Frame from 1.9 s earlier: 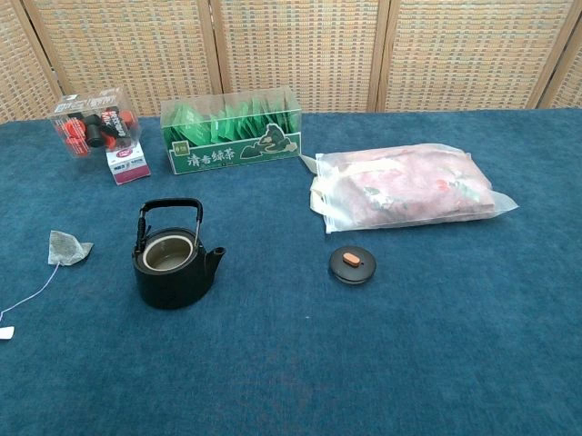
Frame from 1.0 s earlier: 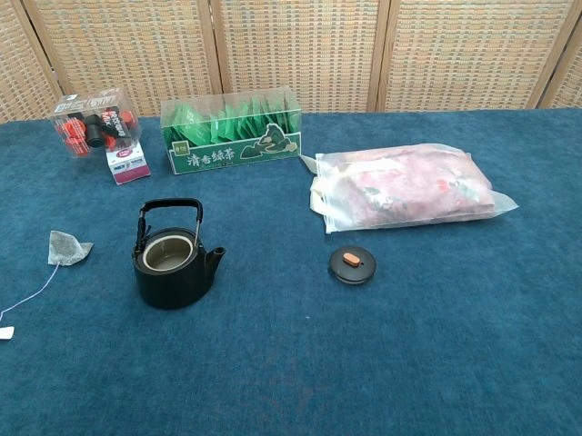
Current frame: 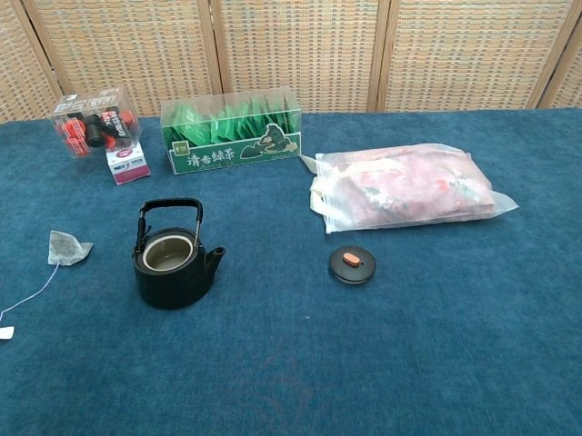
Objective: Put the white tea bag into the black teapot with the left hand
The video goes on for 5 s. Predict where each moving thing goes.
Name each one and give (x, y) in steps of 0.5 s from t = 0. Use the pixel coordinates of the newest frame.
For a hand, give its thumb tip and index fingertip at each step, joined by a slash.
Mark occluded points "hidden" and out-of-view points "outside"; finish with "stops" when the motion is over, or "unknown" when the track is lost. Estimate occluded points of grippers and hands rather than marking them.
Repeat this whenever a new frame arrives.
white tea bag: (66, 250) (66, 250) (66, 250) (66, 250) (66, 250) (66, 250) (66, 250) (66, 250) (66, 249) (67, 270) (91, 273)
left robot hand: outside outside outside (0, 350)/(0, 320) (0, 350)/(3, 326) (0, 348)/(3, 333) (0, 347)/(2, 339) (0, 336)/(1, 331) (2, 293)/(4, 288) (8, 225)/(11, 220) (35, 175)/(37, 169)

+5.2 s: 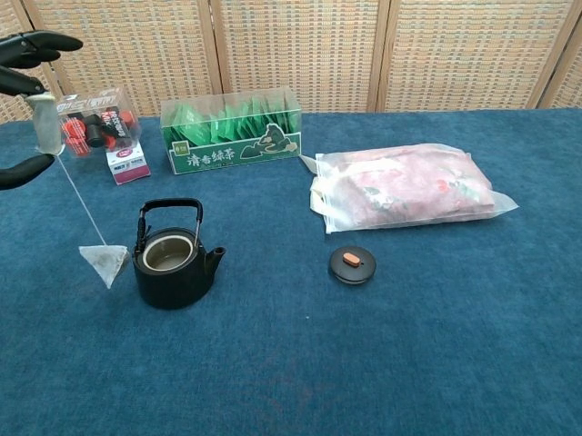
white tea bag: (105, 261) (140, 241) (159, 240) (161, 252) stops
left robot hand: (51, 158)/(53, 152) (93, 122)/(95, 115) (103, 155)/(105, 149) (87, 210)/(90, 204) (51, 263)/(59, 255) (31, 300)/(57, 281) (19, 314)/(74, 267) (15, 328)/(67, 274) (19, 319)/(52, 277) (28, 295)/(91, 213) (47, 270)/(116, 211)

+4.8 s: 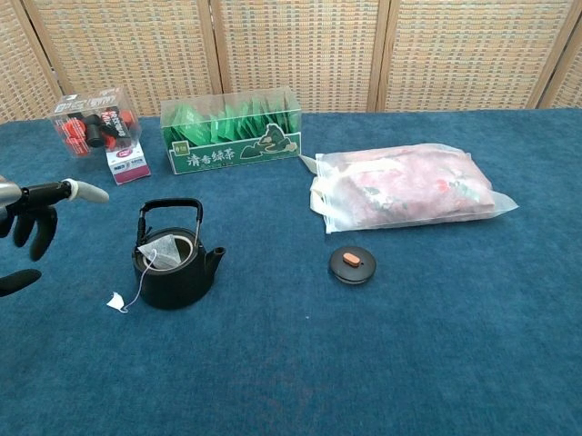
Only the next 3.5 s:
white tea bag: (161, 252) (161, 252) (165, 252) (172, 256) stops
left robot hand: (39, 273)/(106, 198) (60, 265)/(130, 231) (85, 274)/(152, 255) (105, 285)/(167, 264) (81, 266)/(148, 240) (34, 232)/(108, 194) outside outside

